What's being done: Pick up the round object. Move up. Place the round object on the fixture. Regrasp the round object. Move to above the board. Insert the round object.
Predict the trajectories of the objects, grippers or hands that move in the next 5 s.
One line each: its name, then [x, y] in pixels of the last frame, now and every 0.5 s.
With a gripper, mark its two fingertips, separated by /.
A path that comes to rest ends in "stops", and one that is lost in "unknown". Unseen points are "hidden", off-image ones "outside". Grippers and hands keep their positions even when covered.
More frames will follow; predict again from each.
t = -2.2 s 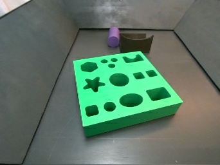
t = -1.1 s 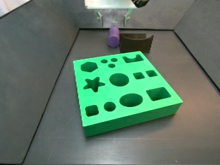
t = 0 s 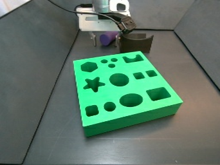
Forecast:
purple cylinder: [110, 36] [109, 36] [109, 36] [109, 35] [109, 35] [109, 26] [109, 15] [108, 3] [115, 0] [123, 0] [132, 0]
gripper: [116, 45]/[97, 45] [116, 46]/[98, 44] [111, 45]/[103, 44] [110, 45]/[103, 44] [111, 45]/[103, 43] [112, 35]/[104, 34] [112, 25]/[104, 24] [113, 10]/[103, 9] [118, 3]/[108, 3] [129, 3]/[118, 4] [138, 3]/[127, 4]

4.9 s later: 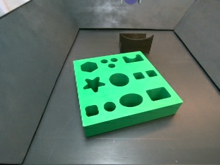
purple cylinder: [130, 0] [136, 0] [137, 1] [137, 4] [136, 14] [135, 26] [135, 31] [135, 33] stops
gripper: [137, 3]/[126, 4] [145, 4]/[134, 5] [146, 5]/[135, 5] [146, 4]/[135, 5] [144, 15]/[134, 15] [143, 33]/[133, 33] [143, 35]/[133, 35] [150, 34]/[129, 33] [154, 17]/[131, 16] [158, 4]/[133, 2] [158, 2]/outside

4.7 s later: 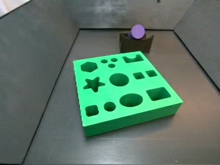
purple cylinder: [135, 34] [135, 34] [135, 34] [135, 34] [135, 34] [135, 34] [135, 34] [135, 34] [135, 34] [135, 34] [134, 29]
gripper: [159, 2]/outside [158, 2]/outside [156, 2]/outside outside outside outside [150, 6]/[127, 5] [146, 22]/[125, 22] [145, 34]/[125, 35] [145, 37]/[126, 37] [138, 34]/[129, 34]

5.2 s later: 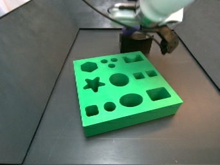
purple cylinder: [132, 27] [129, 14] [126, 0] hidden hidden hidden hidden [106, 0] [105, 0] [109, 0] [115, 4]
gripper: [137, 30]/[128, 30] [134, 16]/[124, 15] outside outside outside outside outside outside outside outside outside

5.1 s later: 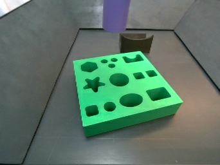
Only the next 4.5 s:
purple cylinder: [117, 5] [119, 19] [121, 29] [123, 36] [125, 46] [125, 55] [125, 61] [122, 63] [115, 72] [110, 76]
green board with shaped holes: [122, 91] [122, 91] [122, 91] [122, 91] [122, 91] [122, 91] [122, 91] [121, 91] [115, 90] [111, 91]
gripper: outside [131, 14]/[112, 12] [131, 25]/[113, 22] [133, 35]/[116, 33] [135, 45]/[118, 43] [135, 54]/[119, 53] [134, 60]/[119, 58] [131, 61]/[116, 59] [125, 69]/[110, 67] [116, 77]/[102, 76]

